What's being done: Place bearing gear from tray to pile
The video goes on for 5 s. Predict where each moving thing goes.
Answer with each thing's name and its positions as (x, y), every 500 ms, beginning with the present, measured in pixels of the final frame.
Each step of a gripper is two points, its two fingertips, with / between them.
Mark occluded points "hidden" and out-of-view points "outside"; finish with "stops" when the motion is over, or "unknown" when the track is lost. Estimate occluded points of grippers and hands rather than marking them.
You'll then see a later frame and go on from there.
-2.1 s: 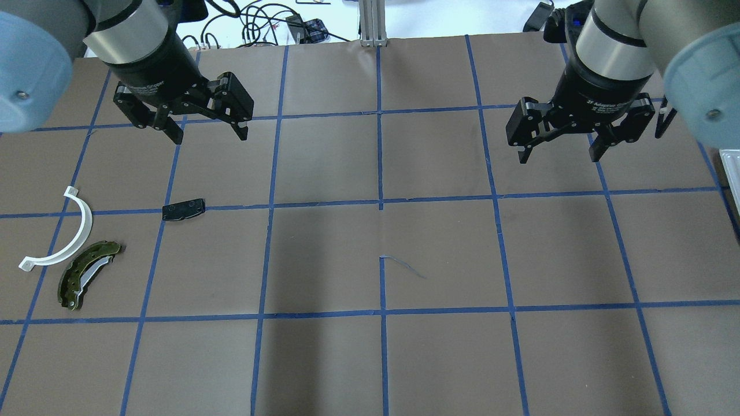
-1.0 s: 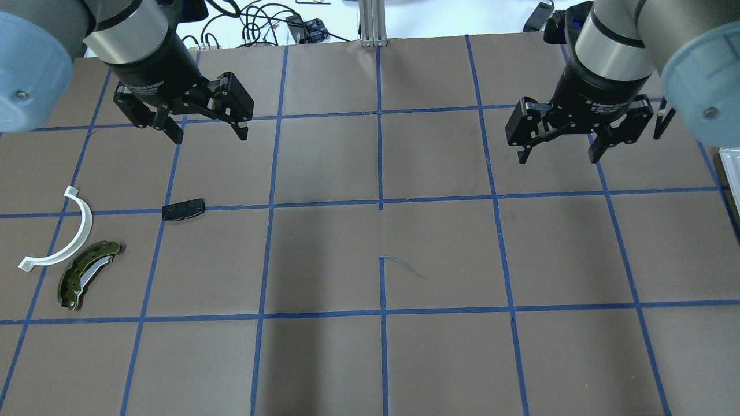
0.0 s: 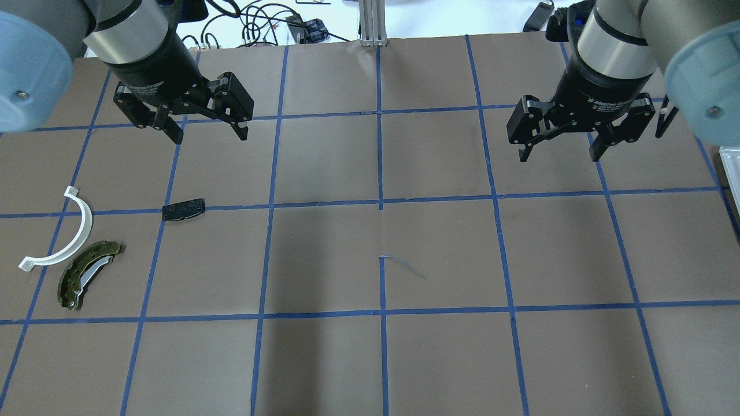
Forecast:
robot's right gripper: (524, 156)/(590, 156) (513, 156)/(577, 157) (513, 157)/(578, 159) (520, 154)/(585, 157) (615, 134)/(685, 142) (706, 124)/outside outside outside outside outside outside

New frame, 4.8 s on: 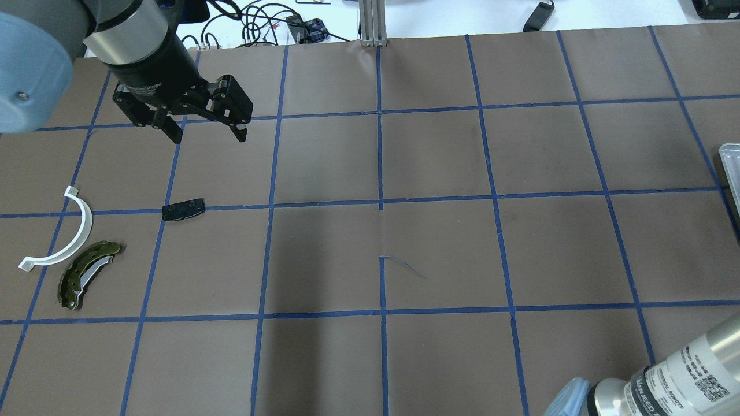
small black bearing gear: hidden hidden hidden hidden hidden hidden hidden (703, 125) (641, 122) (534, 132) (460, 161)
robot's right gripper: outside outside outside outside outside outside outside (735, 132)/outside (639, 119)/(651, 120) (526, 130)/(538, 132) (439, 158)/(451, 159)

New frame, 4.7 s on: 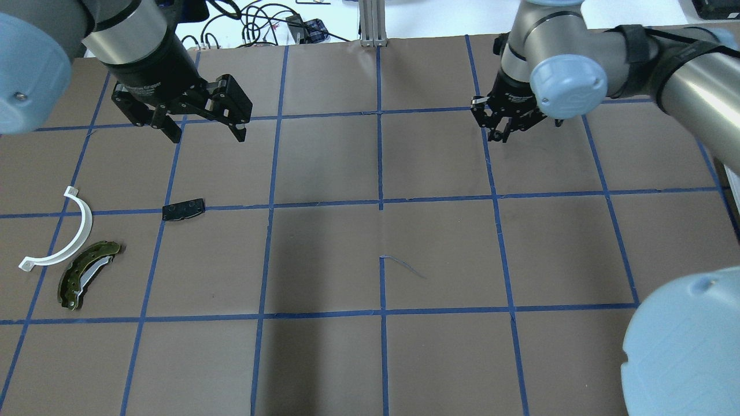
small black bearing gear: (498, 136) (441, 173) (387, 208) (378, 228) (375, 240) stops
robot's left gripper: (182, 138)/(241, 136) (182, 139)/(241, 137) (181, 139)/(241, 137) (182, 140)/(241, 138) (184, 144)/(243, 142) (210, 160)/(267, 155) (286, 185)/(336, 180) (332, 221)/(376, 220) (349, 236)/(391, 235) (352, 239)/(393, 238) (363, 238)/(384, 238)
robot's right gripper: (491, 138)/(503, 139) (425, 172)/(436, 173) (382, 210)/(393, 212) (375, 230)/(386, 231) (367, 234)/(384, 236) (371, 206)/(409, 211) (455, 165)/(499, 174) (558, 148)/(606, 154) (659, 163)/(711, 165) (712, 178)/outside outside

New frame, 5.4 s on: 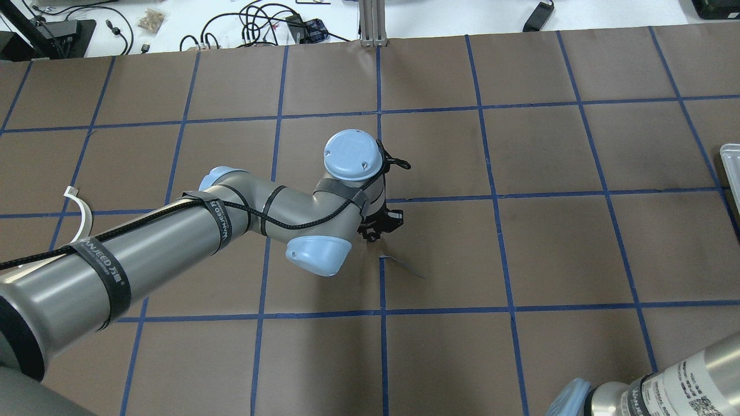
small black bearing gear: (372, 237) (317, 229) (234, 234) (173, 240) (147, 245) (139, 250) (136, 254) stops
small black bearing gear: hidden hidden hidden hidden hidden hidden hidden hidden (597, 150) (502, 168) (420, 194)
robot's left gripper: (368, 235)/(379, 235) (312, 221)/(323, 220) (230, 223)/(242, 223) (160, 244)/(171, 245) (144, 244)/(155, 244) (134, 251)/(145, 250) (128, 252)/(151, 250) (116, 236)/(160, 233) (129, 186)/(179, 183) (164, 133)/(221, 134) (180, 133)/(238, 129)
robot's right gripper: outside outside outside outside outside outside outside (669, 142)/(681, 141) (591, 150)/(603, 150) (498, 167)/(511, 168) (411, 196)/(423, 197)

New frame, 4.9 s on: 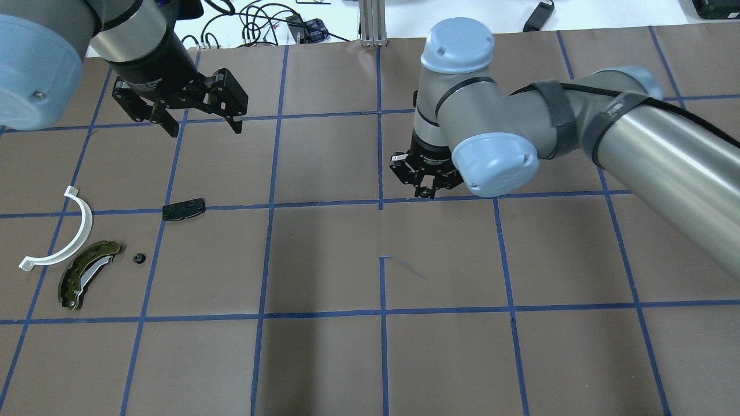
small black bearing gear: (424, 192) (382, 215) (350, 234) (346, 239) (346, 239) (346, 239) (346, 239) (345, 239) (344, 238) (336, 231) (307, 212)
robot's left gripper: (180, 133)/(238, 129) (182, 134)/(239, 130) (183, 135)/(240, 132) (188, 139)/(244, 136) (227, 171)/(278, 168) (287, 214)/(332, 211) (314, 234)/(355, 232) (321, 237)/(362, 235) (335, 236)/(352, 235) (339, 229)/(348, 228) (317, 208)/(326, 207)
robot's right gripper: (419, 193)/(431, 194) (367, 218)/(378, 220) (349, 234)/(360, 236) (336, 219)/(370, 225) (378, 184)/(422, 188) (460, 159)/(509, 159) (510, 166)/(566, 164) (515, 176)/(573, 174) (522, 173)/(581, 170) (520, 173)/(580, 170) (513, 173)/(572, 171)

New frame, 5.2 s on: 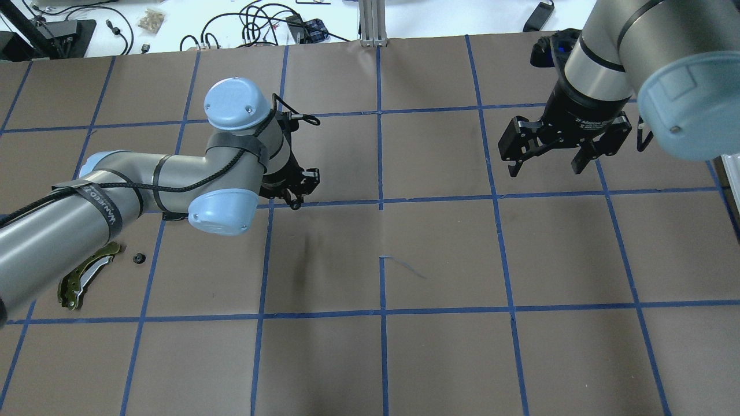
small black bearing gear: (295, 203) (235, 198) (185, 216) (154, 242) (147, 247) (151, 254) stops
robot's left gripper: (294, 201)/(303, 199) (230, 193)/(239, 192) (182, 215)/(192, 215) (154, 239)/(164, 240) (147, 244)/(156, 245) (136, 242)/(168, 244) (127, 213)/(169, 216) (142, 159)/(193, 161) (175, 142)/(229, 142) (175, 138)/(232, 137) (176, 134)/(233, 134)

